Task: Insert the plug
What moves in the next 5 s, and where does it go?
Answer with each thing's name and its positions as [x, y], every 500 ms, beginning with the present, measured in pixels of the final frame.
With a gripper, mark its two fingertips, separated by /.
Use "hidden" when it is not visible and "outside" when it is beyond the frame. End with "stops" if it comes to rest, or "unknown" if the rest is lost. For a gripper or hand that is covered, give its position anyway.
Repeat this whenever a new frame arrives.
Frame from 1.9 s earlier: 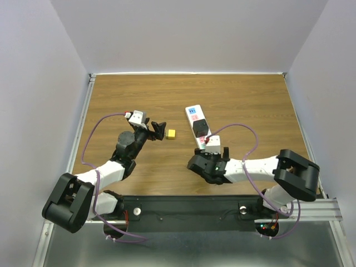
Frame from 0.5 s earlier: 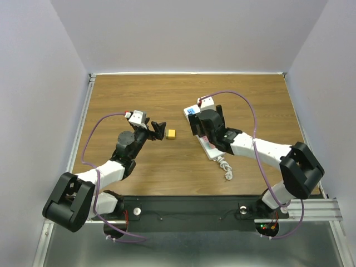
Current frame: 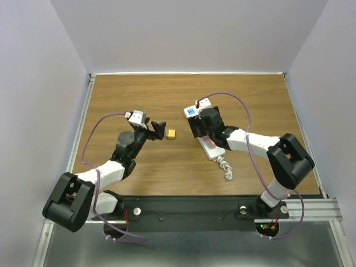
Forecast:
white power strip: [204, 132] [201, 133] [196, 139] [193, 141] [193, 141] [194, 140] [196, 136] [197, 133] stops
robot's left gripper: [150, 118]/[165, 122] [150, 118]/[165, 122] [150, 118]/[165, 122] [150, 120]/[166, 124] [153, 121]/[168, 124] [154, 120]/[169, 123] [154, 120]/[169, 123] [156, 120]/[170, 124] [154, 120]/[168, 123] [158, 134]/[174, 135] [157, 138]/[173, 139]
robot's right gripper: [195, 127]/[211, 120] [192, 130]/[201, 123] [185, 140]/[192, 130] [189, 141]/[204, 129] [195, 151]/[213, 144] [199, 153]/[218, 149] [208, 148]/[227, 147] [217, 136]/[235, 138] [212, 130]/[231, 131] [211, 133]/[230, 132] [210, 135]/[229, 133]

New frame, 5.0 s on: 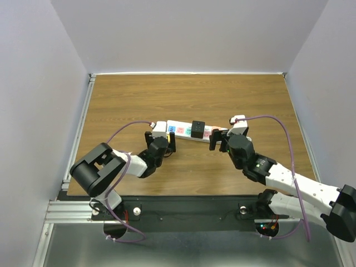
yellow plug: [166, 139] hidden hidden [186, 155] [192, 165] [192, 167] stops
robot's left gripper: [157, 138]/[173, 139] [162, 138]/[170, 139] [169, 141]/[177, 144] [185, 156]/[189, 163] [190, 163]/[191, 171] stops
robot's right gripper: [210, 135]/[230, 133] [209, 136]/[228, 133] [196, 149]/[211, 138] [190, 166]/[196, 146] [189, 172]/[192, 149] [190, 172]/[192, 149] [192, 177]/[191, 157] [190, 175]/[189, 165] [189, 175]/[188, 166] [188, 174]/[188, 163] [190, 176]/[189, 161]

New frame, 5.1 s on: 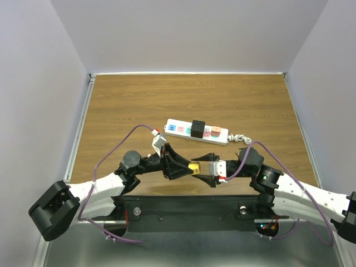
yellow plug: [194, 168] [195, 164] [195, 156] [185, 137] [179, 120] [180, 119] [180, 120] [179, 123] [179, 123] [179, 122] [180, 120]
robot's left gripper: [192, 164]/[193, 170] [192, 163]/[194, 169] [185, 144]/[190, 160] [175, 140]/[184, 154] [157, 134]/[169, 142] stops
robot's right gripper: [190, 176]/[190, 162] [192, 174]/[191, 165] [191, 159]/[193, 153] [182, 139]/[184, 134] [176, 121]/[178, 116] [178, 122]/[179, 117] [177, 122]/[178, 118] [177, 125]/[178, 120] [176, 125]/[177, 121] [176, 124]/[177, 120] [179, 122]/[181, 118]

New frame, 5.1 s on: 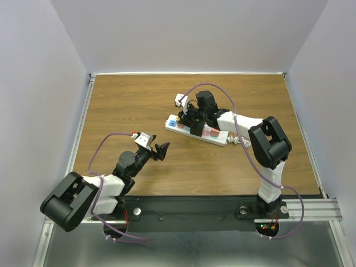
robot's right gripper: [180, 121]/[181, 117] [180, 121]/[183, 117] [182, 121]/[184, 117] [180, 120]/[183, 117] [180, 119]/[183, 116] [180, 117]/[184, 115] [182, 118]/[186, 115] [181, 118]/[186, 116] [181, 117]/[186, 115] [181, 122]/[189, 118] [182, 123]/[192, 118]

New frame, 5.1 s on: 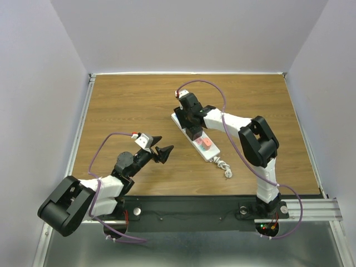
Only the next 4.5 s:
robot's left gripper: [162, 137]/[173, 145] [162, 137]/[173, 146] [161, 137]/[173, 145] [161, 137]/[173, 145] [161, 138]/[173, 146] [161, 138]/[173, 146] [162, 137]/[173, 146] [162, 137]/[173, 146] [161, 136]/[172, 145] [151, 123]/[165, 129]
robot's right gripper: [183, 123]/[192, 118] [182, 118]/[192, 114] [181, 113]/[191, 109] [183, 114]/[192, 110] [184, 115]/[188, 113] [184, 115]/[188, 113] [184, 117]/[188, 115] [182, 118]/[187, 116] [179, 123]/[189, 118] [189, 117]/[206, 110]

